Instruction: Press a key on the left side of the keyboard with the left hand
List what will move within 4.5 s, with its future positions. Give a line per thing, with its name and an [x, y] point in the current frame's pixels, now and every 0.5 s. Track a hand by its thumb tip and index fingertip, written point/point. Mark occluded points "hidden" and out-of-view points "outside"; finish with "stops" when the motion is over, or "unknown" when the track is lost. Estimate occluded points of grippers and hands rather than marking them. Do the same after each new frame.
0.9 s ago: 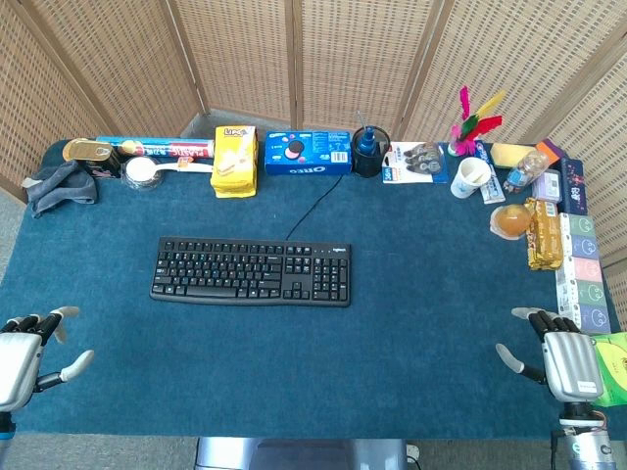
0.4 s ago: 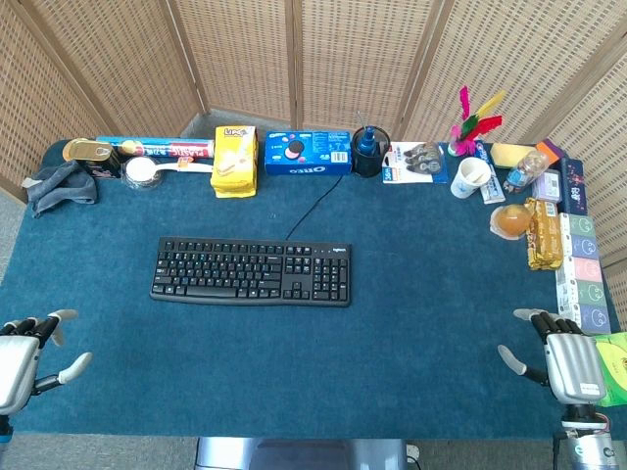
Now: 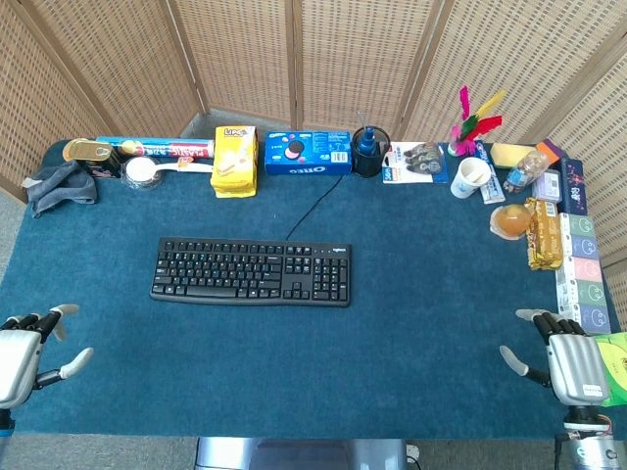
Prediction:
left robot hand: [92, 350]/[78, 308] [122, 319]/[107, 286] [165, 289]/[146, 269] [194, 275]/[173, 260] [210, 271]/[188, 258] [217, 269]/[195, 258] [215, 265]/[193, 251] [186, 266]/[168, 250] [112, 311]/[98, 288] [78, 346]/[65, 319]
right robot hand: [502, 348]/[516, 312] [501, 346]/[516, 313] [504, 345]/[520, 314] [507, 345]/[524, 315] [512, 345]/[530, 317] [514, 346]/[533, 317] [515, 346]/[534, 317] [513, 346]/[531, 316] [503, 341]/[518, 308] [502, 339]/[517, 305]

